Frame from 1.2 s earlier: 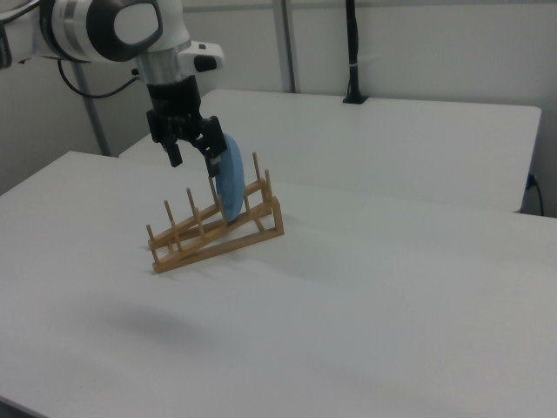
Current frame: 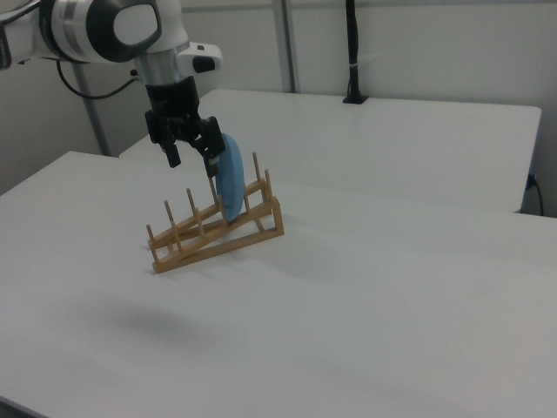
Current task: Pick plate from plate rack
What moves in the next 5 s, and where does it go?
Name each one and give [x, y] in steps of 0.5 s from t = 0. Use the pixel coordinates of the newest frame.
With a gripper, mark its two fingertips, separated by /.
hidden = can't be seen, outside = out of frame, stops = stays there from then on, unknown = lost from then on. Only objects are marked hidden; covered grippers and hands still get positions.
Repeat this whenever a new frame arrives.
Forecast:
blue plate: [230, 178] [230, 178] [230, 178] [230, 178] [230, 178] [230, 178] [231, 178] [231, 178] [231, 178] [229, 172] [227, 166]
gripper: [213, 175]/[179, 166] [217, 169]/[183, 161] [237, 136]/[203, 131] [237, 122]/[209, 128] [246, 140]/[223, 148] [246, 145]/[226, 153] [242, 142]/[229, 149] [241, 142]/[234, 147] [244, 148]/[238, 153] [239, 151]/[237, 153] [235, 149]/[233, 150]

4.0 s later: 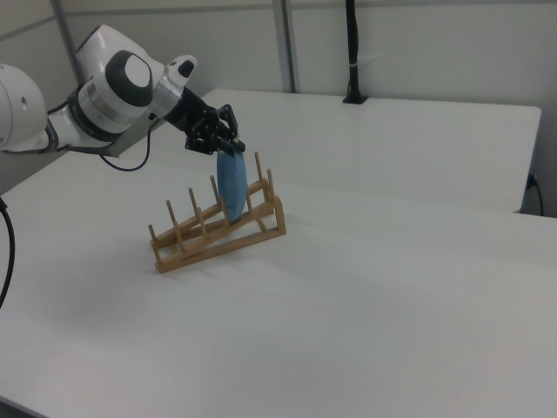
blue plate: [231, 178] [229, 171] [227, 165] [225, 159] [225, 142] [226, 124] [228, 122] [238, 182] [249, 242] [255, 282] [256, 287]
gripper: [245, 149]/[238, 154] [238, 151]/[236, 153] [235, 148]/[233, 150] [233, 134]/[231, 136] [229, 116]/[228, 118] [231, 93]/[229, 94] [246, 123]/[243, 123] [264, 194]/[262, 193] [285, 265]/[282, 263] [290, 299]/[287, 297] [301, 313]/[284, 301]

